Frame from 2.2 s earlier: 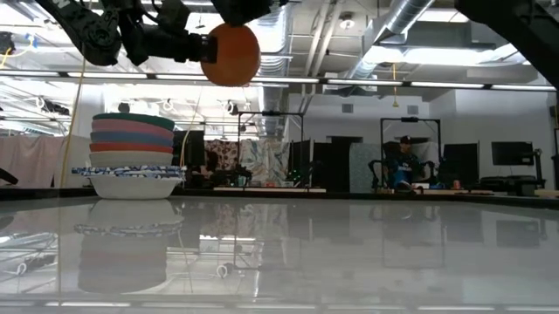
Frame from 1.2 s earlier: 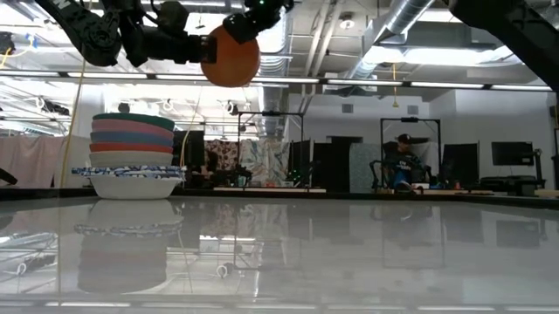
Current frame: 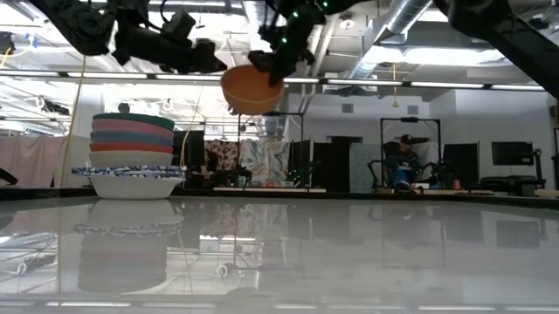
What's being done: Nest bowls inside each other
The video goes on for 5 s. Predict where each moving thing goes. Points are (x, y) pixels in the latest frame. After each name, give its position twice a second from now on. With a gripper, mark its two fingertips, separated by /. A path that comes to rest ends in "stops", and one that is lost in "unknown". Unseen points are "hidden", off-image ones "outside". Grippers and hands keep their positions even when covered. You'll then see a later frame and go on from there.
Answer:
orange bowl: (252, 90) (225, 83) (199, 76) (179, 68) (172, 65) (164, 59) (156, 63) (154, 83) (152, 87) (146, 96) (139, 120)
robot's left gripper: (212, 69)/(225, 69) (199, 34)/(193, 16) outside outside outside outside outside outside outside (102, 2)/outside (110, 19)/outside
robot's right gripper: (267, 83)/(267, 83) (255, 91)/(255, 91) (214, 94)/(214, 95) (193, 67)/(193, 67) (188, 83)/(188, 83) (177, 78)/(177, 79) (179, 81)/(179, 82) (173, 94)/(173, 95) (173, 101)/(173, 101) (171, 96)/(176, 101) (170, 81)/(178, 90)

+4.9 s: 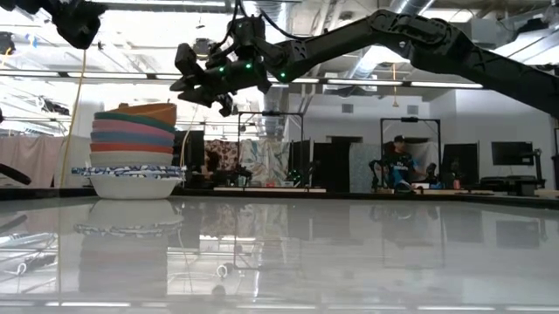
robot's left gripper: (105, 6)/outside (118, 44)/(103, 16) (117, 44)/(103, 16) (116, 62)/(127, 53) (128, 67)/(135, 68) (150, 74)/(150, 74) (157, 103)/(157, 103) (159, 109)/(159, 109) (155, 30)/(155, 30) outside outside
robot's right gripper: (169, 85)/(177, 93) (167, 82)/(173, 86) (172, 104)/(178, 108) (169, 88)/(175, 92) (182, 50)/(188, 54) outside outside outside/(218, 0) outside outside outside

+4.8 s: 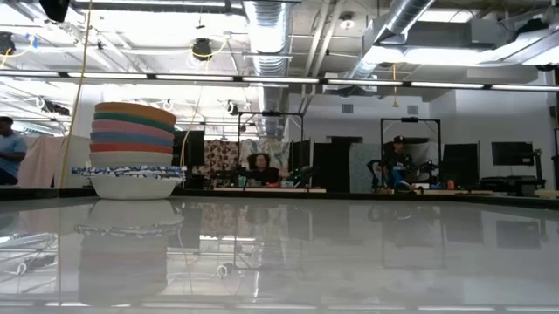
robot's left gripper: outside outside (132, 54)/(132, 54) (140, 81)/(140, 81) (123, 77)/(123, 77) (118, 75)/(118, 75) (111, 71)/(111, 71) (113, 70)/(113, 70) (117, 91)/(117, 91) (112, 82)/(112, 82) (48, 50)/(48, 50)
robot's right gripper: outside outside (422, 4)/(417, 15) (427, 43)/(422, 52) (445, 37)/(436, 46) outside outside (479, 13)/(467, 22) (472, 56)/(462, 67) (473, 57)/(462, 67) (505, 23)/(487, 33)

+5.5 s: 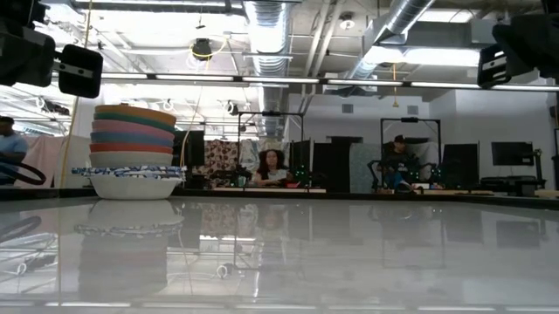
robot's left gripper: (34, 44)/(34, 44) (52, 52)/(52, 52) stops

